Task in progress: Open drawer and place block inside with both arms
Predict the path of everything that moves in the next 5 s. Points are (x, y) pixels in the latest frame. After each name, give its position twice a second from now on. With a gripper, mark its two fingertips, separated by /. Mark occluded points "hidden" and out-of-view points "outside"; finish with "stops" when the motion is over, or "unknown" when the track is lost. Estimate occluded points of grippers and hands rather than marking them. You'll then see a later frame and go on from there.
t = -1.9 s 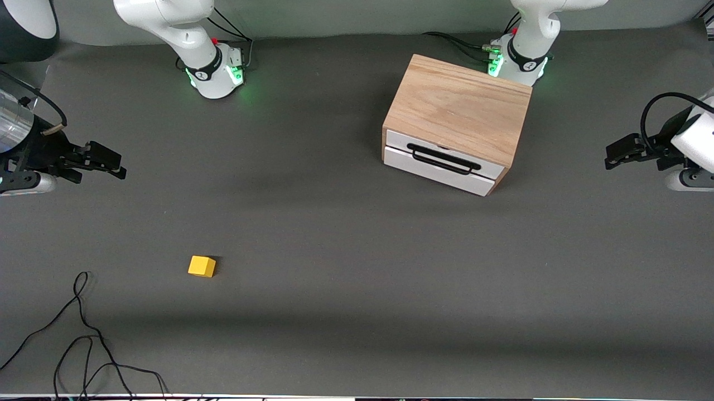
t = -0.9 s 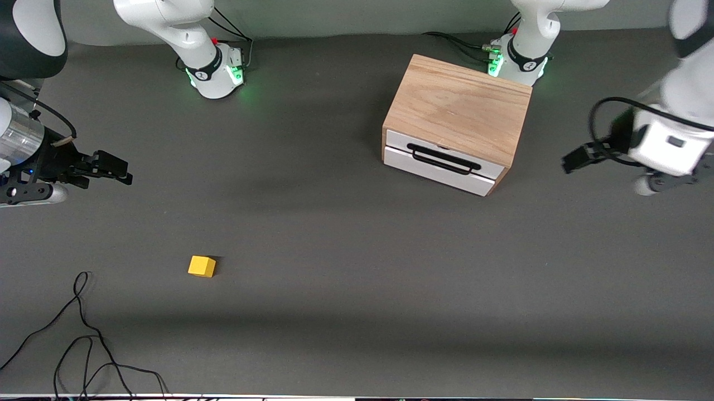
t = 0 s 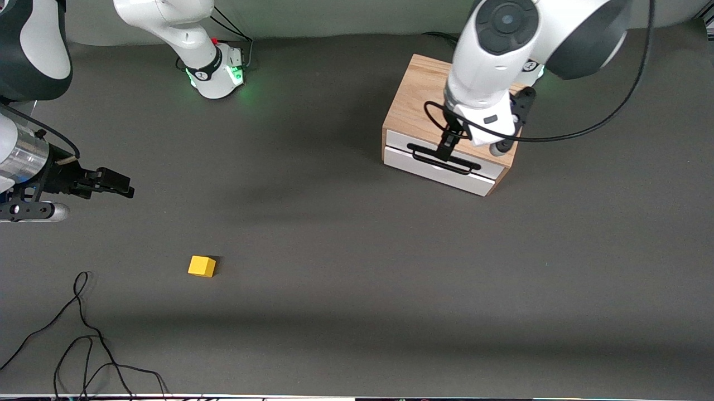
white-fronted wooden drawer: (453, 134) (453, 134) (453, 134) (453, 134) (453, 134) (453, 134) (452, 135) (450, 140) (447, 147) (443, 157) (440, 166)
robot's left gripper: (444, 153)/(461, 118) (435, 146)/(450, 110) (432, 172)/(445, 139) (431, 187)/(443, 157) (430, 190)/(442, 160) (428, 191)/(439, 162) (428, 194)/(440, 166) (425, 201)/(436, 172) (419, 211)/(430, 183) (415, 220)/(427, 191) (412, 230)/(424, 201)
robot's right gripper: (92, 194)/(131, 194) (92, 196)/(130, 196) (91, 202)/(130, 203) (93, 206)/(132, 207) (89, 208)/(128, 208) (92, 209)/(131, 209) (94, 211)/(132, 211) (97, 212)/(135, 213) (119, 232)/(155, 233) (141, 247)/(175, 249) (150, 258)/(183, 259)

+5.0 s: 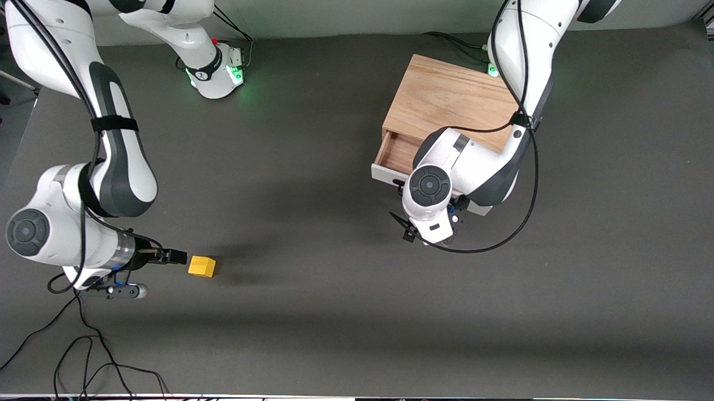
yellow block: (202, 266) (202, 266) (202, 266) (202, 266) (202, 266) (202, 266) (201, 267) (196, 270) (183, 257) (223, 213) (313, 170)
white-fronted wooden drawer: (440, 167) (435, 178) (433, 181) (430, 188) stops
robot's left gripper: (412, 231)/(424, 202) (406, 243)/(419, 214) (405, 245)/(418, 217) (397, 258)/(410, 230) (401, 272)/(417, 242) (465, 253)/(491, 223) (552, 213)/(588, 190) (612, 183)/(654, 168) (618, 180)/(661, 170) (616, 184)/(661, 177) (612, 182)/(658, 179)
robot's right gripper: (152, 259)/(184, 260) (159, 261)/(191, 263) (160, 263)/(192, 265) (163, 265)/(194, 267) (181, 268)/(211, 270) (182, 267)/(210, 270) (191, 267)/(207, 269) (188, 273)/(205, 275) (170, 260)/(190, 262) (205, 215)/(226, 219) (299, 165)/(321, 170)

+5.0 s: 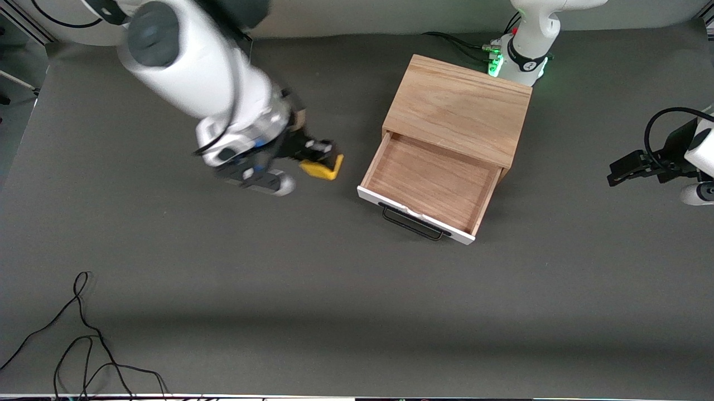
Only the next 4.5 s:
yellow block: (322, 166) (357, 170) (391, 174) (413, 178) (412, 182) stops
robot's right gripper: (308, 162)/(331, 167) (376, 158)/(398, 161) (399, 172)/(419, 176) (404, 174)/(421, 179) (399, 173)/(428, 181) (395, 170)/(428, 179) (320, 181)/(359, 191) (200, 183)/(237, 192) (100, 175)/(140, 176) (95, 181)/(135, 181)

